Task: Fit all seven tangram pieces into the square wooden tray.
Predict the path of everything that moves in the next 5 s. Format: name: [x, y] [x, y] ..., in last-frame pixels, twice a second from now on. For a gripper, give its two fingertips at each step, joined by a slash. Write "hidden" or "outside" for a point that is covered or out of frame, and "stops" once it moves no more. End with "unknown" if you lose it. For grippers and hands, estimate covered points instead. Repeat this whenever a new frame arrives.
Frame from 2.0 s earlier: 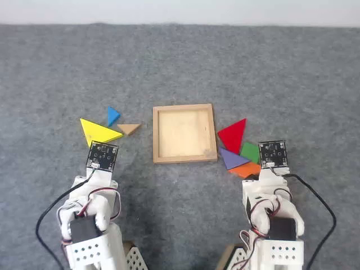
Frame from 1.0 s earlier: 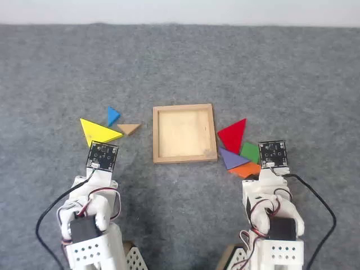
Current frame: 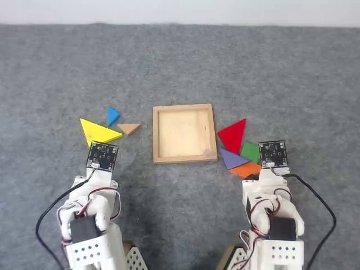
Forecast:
left gripper: [99, 181]/[103, 182] [99, 181]/[103, 182] [99, 181]/[103, 182] [99, 181]/[103, 182] [99, 181]/[103, 182] [98, 162]/[108, 162] [96, 150]/[111, 149] [93, 141]/[113, 139] [91, 137]/[115, 133] [92, 137]/[116, 133] [96, 136]/[120, 133]
right gripper: [260, 176]/[251, 176] [259, 177]/[249, 177] [258, 178]/[248, 178] [249, 159]/[232, 163] [240, 153]/[224, 158] [241, 153]/[224, 157] [241, 151]/[223, 152] [241, 148]/[222, 146] [239, 143]/[219, 139] [235, 139]/[213, 133] [236, 138]/[213, 134]

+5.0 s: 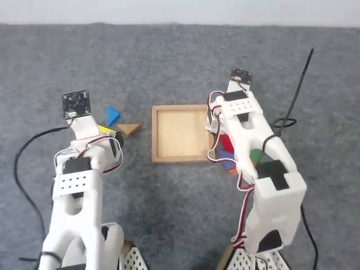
large red triangle: [233, 137] [232, 137] [231, 138] [234, 134] [237, 130] [237, 128] stops
left gripper: [96, 136]/[120, 133] [98, 136]/[122, 134] [103, 136]/[127, 133] [105, 136]/[128, 134] stops
right gripper: [236, 138]/[213, 134] [235, 137]/[212, 135] [236, 138]/[213, 136] [243, 135]/[224, 140] [248, 131]/[231, 142] [239, 128]/[218, 131] [236, 125]/[213, 126] [237, 124]/[215, 125] [238, 124]/[216, 124] [238, 123]/[217, 124] [238, 123]/[219, 126]

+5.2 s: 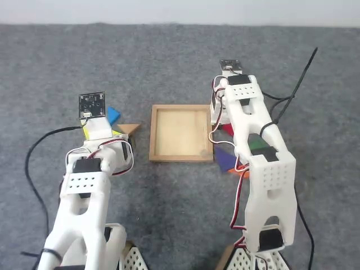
large red triangle: [236, 126] [236, 126] [236, 127] [239, 129] [245, 114] [203, 123] [186, 127] [184, 126] [183, 126] [183, 120] [183, 115]
right gripper: [238, 123]/[219, 127] [238, 123]/[220, 127] [240, 123]/[220, 128] [242, 125]/[221, 133] [245, 109]/[228, 117] [201, 117]/[194, 137] [184, 119]/[182, 144] [185, 119]/[182, 142] [191, 121]/[185, 141] [194, 120]/[184, 136] [198, 120]/[185, 132]

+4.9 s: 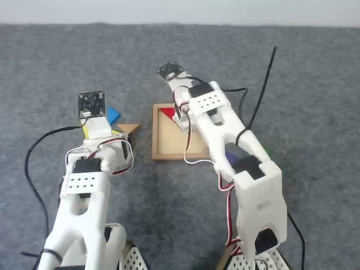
left gripper: [107, 137]/[130, 136] [95, 133]/[118, 131] [82, 130]/[106, 126] [80, 130]/[95, 142] [85, 125]/[93, 145] [87, 123]/[94, 143] [84, 141]/[97, 159] [82, 101]/[103, 105] [76, 115]/[84, 111] [65, 118]/[72, 116] [92, 113]/[98, 112]
right gripper: [196, 118]/[183, 130] [205, 128]/[192, 139] [213, 137]/[201, 149] [216, 142]/[204, 153] stops

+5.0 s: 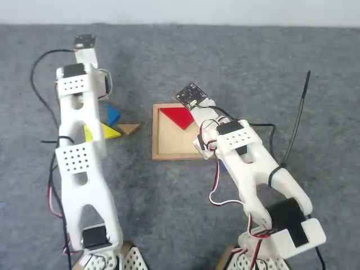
large yellow triangle: [97, 130] [98, 133] [97, 136] [97, 136] [98, 138] [103, 148] stops
left gripper: [92, 113]/[98, 112] [80, 118]/[87, 119] [74, 124]/[79, 126] [76, 127]/[81, 131] [79, 125]/[85, 127] [79, 146]/[84, 150] [80, 162]/[87, 167] [88, 154]/[102, 163] [96, 145]/[116, 159] [99, 142]/[121, 159] [98, 145]/[118, 163]

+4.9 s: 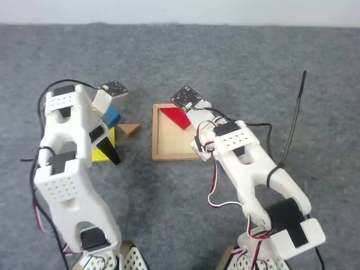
large yellow triangle: [105, 150] [105, 150] [94, 136] [81, 142] [78, 144] [78, 144] [78, 144] [78, 144] [81, 144] [85, 144] [89, 142]
left gripper: [98, 145]/[118, 164] [98, 145]/[119, 162] [88, 133]/[108, 146] [84, 133]/[104, 143] [70, 139]/[90, 146] [63, 159]/[83, 155] [66, 155]/[84, 145] [63, 142]/[78, 133] [66, 140]/[80, 131] [71, 146]/[88, 133] [74, 150]/[94, 134]

